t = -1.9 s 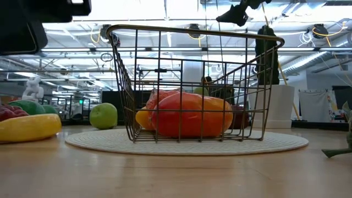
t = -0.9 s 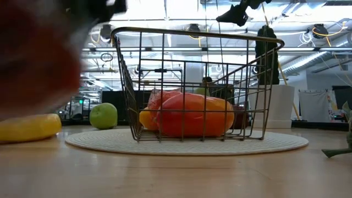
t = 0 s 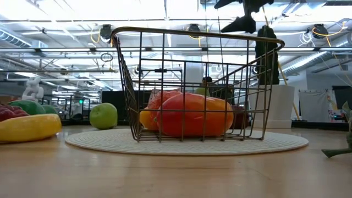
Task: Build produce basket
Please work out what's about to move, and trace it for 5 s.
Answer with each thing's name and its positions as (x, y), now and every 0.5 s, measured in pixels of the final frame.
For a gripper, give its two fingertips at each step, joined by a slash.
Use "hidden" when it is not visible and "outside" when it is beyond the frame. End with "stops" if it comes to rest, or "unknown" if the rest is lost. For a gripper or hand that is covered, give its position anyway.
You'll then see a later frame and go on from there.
robot's left gripper: outside outside outside outside outside outside outside outside outside outside (189, 42)/(196, 26)
robot's right gripper: (216, 8)/(222, 30) outside/(214, 8) outside outside outside outside outside outside outside/(214, 1) outside outside

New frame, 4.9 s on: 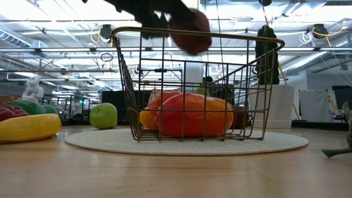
red-orange mango: (195, 115) (200, 114) (204, 114) (196, 114) stops
red pomegranate: (190, 31) (201, 64) (212, 97) (216, 111) stops
robot's left gripper: (186, 35)/(193, 17) (196, 61)/(201, 48) (195, 64)/(202, 46) (182, 42)/(192, 15) (160, 19)/outside (127, 22)/outside (119, 33)/(130, 11) (118, 34)/(131, 11) (121, 38)/(136, 16) (126, 40)/(141, 20) (126, 40)/(141, 19)
robot's right gripper: outside outside outside/(234, 1) outside/(233, 1) (228, 11)/(231, 27) (234, 54)/(239, 64) (237, 84)/(234, 86) (236, 99)/(232, 99) (238, 110)/(232, 111) (236, 112)/(232, 112) (239, 115)/(235, 115)

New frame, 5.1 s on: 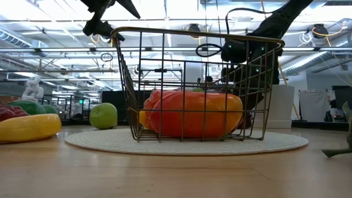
dark red apple: (239, 117) (239, 107) (234, 54) (223, 9) hidden hidden hidden hidden hidden hidden hidden
robot's left gripper: (126, 40)/(141, 18) (126, 40)/(141, 18) (126, 39)/(141, 19) (137, 25)/outside (147, 2)/outside outside stops
robot's right gripper: (240, 117)/(236, 116) (242, 114)/(241, 115) (234, 52)/(239, 67) outside/(222, 17) outside outside outside outside outside outside outside

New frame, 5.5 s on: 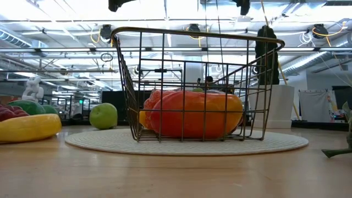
red-orange mango: (196, 114) (196, 114) (196, 114) (196, 114) (196, 114) (196, 114) (196, 114) (196, 114) (196, 114) (193, 115) (188, 115)
dark red apple: hidden hidden hidden hidden hidden hidden hidden (184, 45) (180, 61) (177, 82) (177, 91)
pink-red peach: (163, 110) (163, 110) (163, 110) (163, 110) (163, 110) (163, 110) (163, 110) (163, 110) (163, 109) (159, 111) (154, 113)
robot's right gripper: outside outside outside outside outside outside outside (178, 19)/(189, 47) (176, 35)/(191, 63) (175, 34)/(193, 67) outside/(190, 34)

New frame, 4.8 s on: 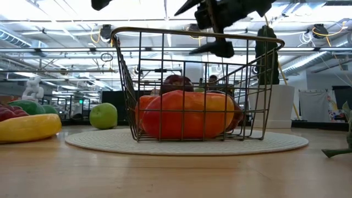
green avocado: (25, 111) (25, 111) (25, 111) (25, 111) (25, 111) (25, 111) (25, 111) (25, 111) (25, 111) (25, 111) (40, 100)
robot's left gripper: outside (116, 12)/outside (87, 41)/(100, 10) (79, 54)/(100, 32) (59, 66)/(82, 53) (36, 75)/(63, 69) (32, 82)/(62, 78) (56, 83)/(86, 72) (30, 91)/(59, 86) (16, 110)/(46, 106) (21, 112)/(39, 110)
robot's right gripper: (177, 16)/(191, 52) outside/(198, 16) outside/(209, 13) outside/(211, 17) outside/(212, 18) (209, 6)/(215, 31) (213, 18)/(219, 37) (217, 20)/(223, 42) (214, 1)/(222, 28) outside/(215, 11) outside

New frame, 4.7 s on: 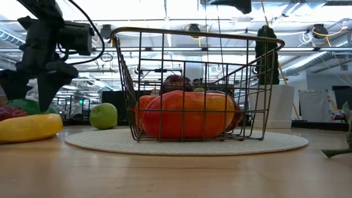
green avocado: (26, 111) (49, 93) (106, 32) hidden hidden hidden hidden hidden hidden hidden hidden
robot's left gripper: (17, 113)/(44, 111) (36, 102)/(55, 96) (104, 41)/(117, 26) outside outside outside outside outside outside outside outside
robot's right gripper: outside/(211, 2) outside outside outside outside outside outside outside outside/(231, 6) outside/(229, 9) outside/(229, 9)

